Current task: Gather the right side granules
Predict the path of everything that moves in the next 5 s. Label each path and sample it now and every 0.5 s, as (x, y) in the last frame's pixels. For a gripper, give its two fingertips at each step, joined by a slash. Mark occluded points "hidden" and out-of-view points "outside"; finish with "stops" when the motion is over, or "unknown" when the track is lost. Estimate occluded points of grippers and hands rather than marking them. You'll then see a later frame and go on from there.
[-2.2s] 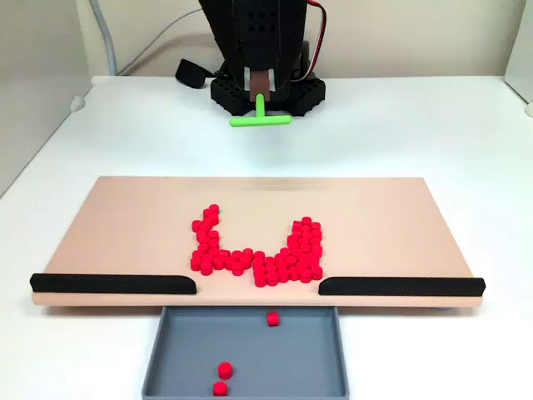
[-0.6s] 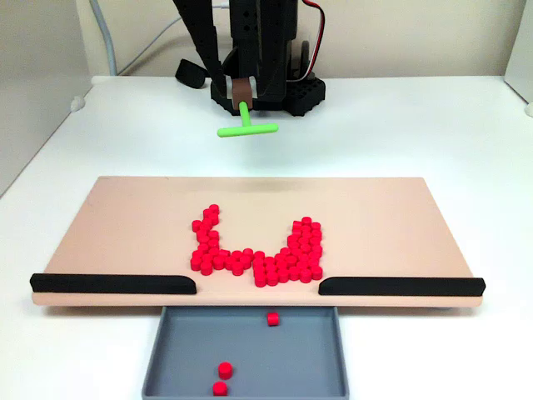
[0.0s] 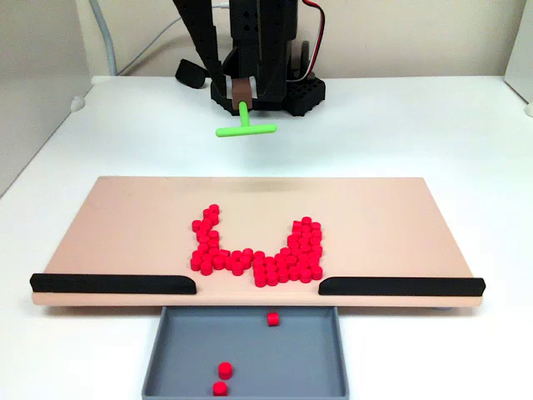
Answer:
green T-shaped pusher with brown handle: (244, 110) (238, 109) (223, 107) (183, 106) (155, 114) (132, 145) (117, 171) (124, 193) (130, 196) (139, 200) (152, 205)
gripper: (227, 92)/(242, 92) (227, 92)/(242, 92) (214, 91)/(227, 90) (151, 90)/(164, 88) (123, 107)/(134, 102) (97, 139)/(106, 133) (81, 165)/(92, 158) (86, 186)/(95, 180) (83, 188)/(94, 181) (98, 196)/(108, 189) (114, 203)/(122, 196)

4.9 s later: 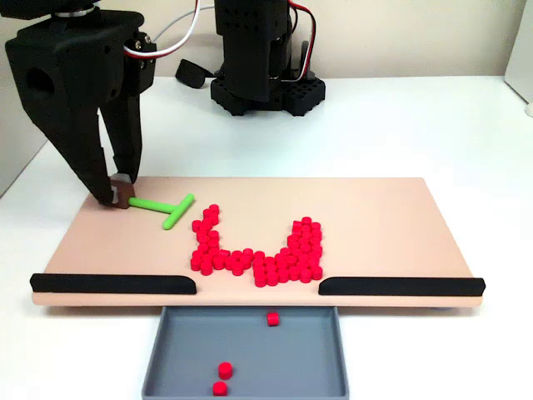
green T-shaped pusher with brown handle: (150, 204) (162, 207) (174, 209) (185, 210) (197, 212) (212, 214) (207, 213) (188, 162) (255, 111) (254, 112) (251, 114)
red cylindrical granule: (214, 209) (214, 209) (222, 210) (233, 211) (244, 212) (263, 212) stops
red cylindrical granule: (208, 215) (208, 215) (218, 216) (230, 216) (243, 217) (262, 218) stops
red cylindrical granule: (213, 220) (213, 220) (223, 220) (235, 221) (248, 221) (263, 222) stops
red cylindrical granule: (207, 223) (207, 223) (216, 224) (228, 224) (241, 225) (259, 228) stops
red cylindrical granule: (205, 228) (205, 228) (213, 229) (224, 230) (236, 231) (257, 235) stops
red cylindrical granule: (197, 226) (197, 226) (206, 229) (217, 233) (227, 237) stops
gripper: (111, 203)/(120, 195) (123, 206)/(131, 197) (135, 209)/(143, 200) (146, 211)/(153, 202) (161, 214)/(167, 205) (182, 217)/(187, 208) (180, 216)/(184, 207) (145, 157)/(156, 152) (244, 92)/(260, 92) (238, 99)/(254, 100) (238, 99)/(254, 99)

